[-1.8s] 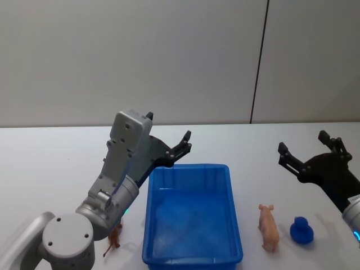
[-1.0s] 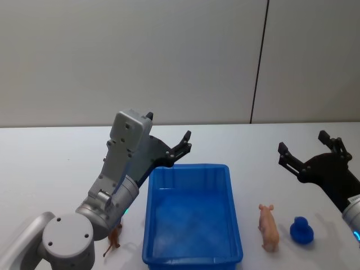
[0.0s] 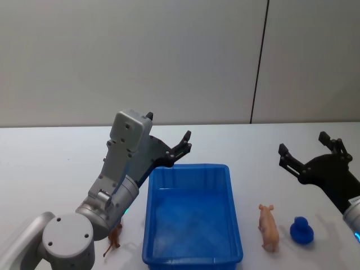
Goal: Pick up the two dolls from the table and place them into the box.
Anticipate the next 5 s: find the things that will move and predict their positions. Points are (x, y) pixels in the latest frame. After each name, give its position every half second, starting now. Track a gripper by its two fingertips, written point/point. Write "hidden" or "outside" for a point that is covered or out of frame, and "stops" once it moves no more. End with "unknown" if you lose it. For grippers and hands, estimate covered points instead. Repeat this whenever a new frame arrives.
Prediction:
blue rubber duck: (301, 231) (301, 231) (301, 231) (301, 231) (301, 231) (301, 231) (301, 228) (301, 221) (302, 193) (288, 168) (248, 165)
robot's right gripper: (282, 150)/(319, 137) (292, 184)/(330, 168) (309, 229)/(344, 211) (301, 231)/(333, 212) (288, 233)/(319, 216) (283, 234)/(308, 220) (285, 232)/(300, 224) (288, 225)/(300, 218) (294, 197)/(304, 191) (276, 167)/(284, 162) (239, 165)/(243, 161)

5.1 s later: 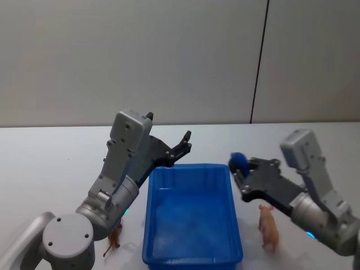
blue rubber duck: (240, 165) (191, 179) (188, 225) (179, 220) (173, 217) stops
robot's right gripper: (230, 166)/(234, 163) (175, 186)/(186, 174) (144, 204)/(164, 178) (160, 200)/(184, 172) (213, 178)/(240, 153) (260, 172)/(292, 151) (259, 209)/(290, 190) (262, 236)/(293, 219) (253, 232)/(284, 217) (255, 234)/(287, 219) (253, 230)/(285, 216)

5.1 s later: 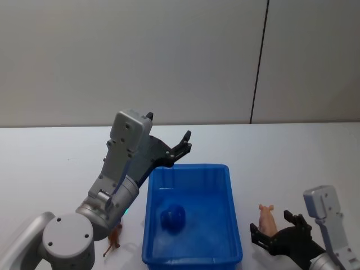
pink toy pig: (269, 228) (269, 228) (269, 225) (264, 202) (259, 180) (248, 160) (216, 151) (191, 223) stops
robot's left gripper: (151, 114)/(187, 132) (151, 114)/(187, 132) (151, 114)/(187, 132) (151, 114)/(187, 132) (151, 114)/(187, 132) (151, 114)/(187, 132) (151, 114)/(187, 132) (151, 114)/(187, 132) (151, 114)/(187, 132) (151, 114)/(187, 132) (140, 128)/(176, 146)
robot's right gripper: (252, 229)/(284, 215) (250, 231)/(281, 220) (255, 231)/(274, 224) (260, 227)/(272, 223) (259, 198)/(271, 194) (236, 167)/(247, 162) (204, 161)/(215, 156) (177, 167)/(200, 158) (194, 158)/(221, 148) (241, 145)/(271, 135) (304, 133)/(341, 125)

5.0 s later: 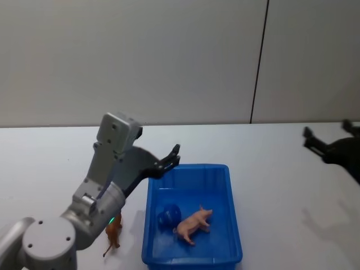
brown toy lion: (113, 221) (113, 221) (113, 221) (113, 221) (113, 221) (113, 221) (113, 221) (113, 221) (115, 220) (116, 218) (112, 207)
robot's left gripper: (139, 130)/(175, 147) (117, 165)/(152, 179) (90, 201)/(126, 210) (82, 224)/(119, 229) (90, 230)/(125, 235) (90, 229)/(125, 234) (94, 220)/(128, 226) (96, 219)/(129, 226) (102, 221)/(129, 228) (107, 222)/(125, 226) (105, 208)/(117, 211)
robot's right gripper: (308, 132)/(344, 124) (350, 125)/outside outside outside stops

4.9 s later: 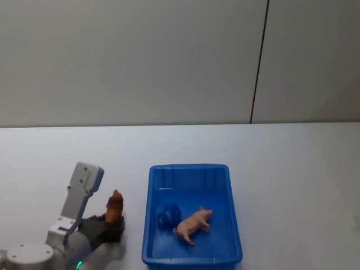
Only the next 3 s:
pink toy pig: (193, 224) (193, 224) (193, 224) (193, 224) (193, 224) (201, 232) (202, 234)
brown toy lion: (114, 214) (106, 188) (116, 164) (142, 161) (171, 169) (192, 207) (195, 217)
robot's left gripper: (107, 215)/(120, 218) (100, 188)/(112, 191) (112, 163)/(124, 167) (139, 157)/(150, 163) (167, 163)/(177, 170) (189, 168)/(206, 186) (186, 164)/(207, 186)

